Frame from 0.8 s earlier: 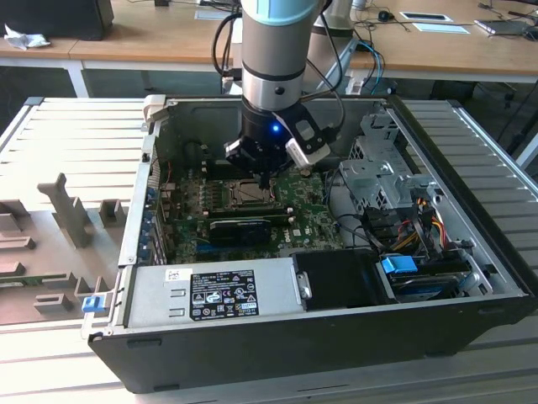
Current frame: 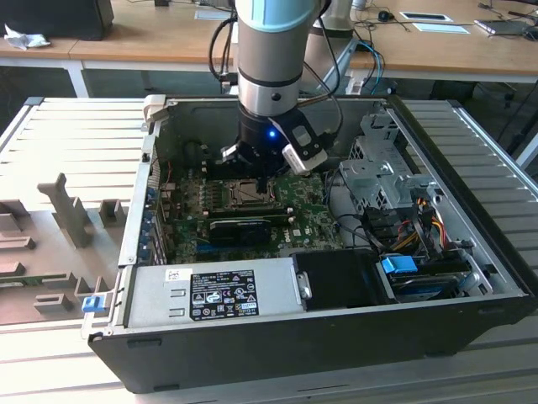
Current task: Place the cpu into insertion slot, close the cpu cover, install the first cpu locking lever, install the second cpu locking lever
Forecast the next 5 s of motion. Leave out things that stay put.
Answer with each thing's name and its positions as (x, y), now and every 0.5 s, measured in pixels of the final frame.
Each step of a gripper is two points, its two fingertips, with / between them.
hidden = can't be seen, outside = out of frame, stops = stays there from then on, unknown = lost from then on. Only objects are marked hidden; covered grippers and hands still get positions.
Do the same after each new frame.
metal cpu locking lever: (268, 194) (266, 196) (264, 197) (261, 198) (260, 199) (257, 200) (255, 202) (254, 203) stops
gripper: (263, 197)/(263, 197) (256, 200)/(256, 200) (251, 201)/(250, 201) (249, 201)/(249, 201) (246, 204)/(245, 204) (242, 206)/(242, 206) (238, 209)/(238, 209) (238, 211)/(237, 211) (237, 214)/(236, 214) stops

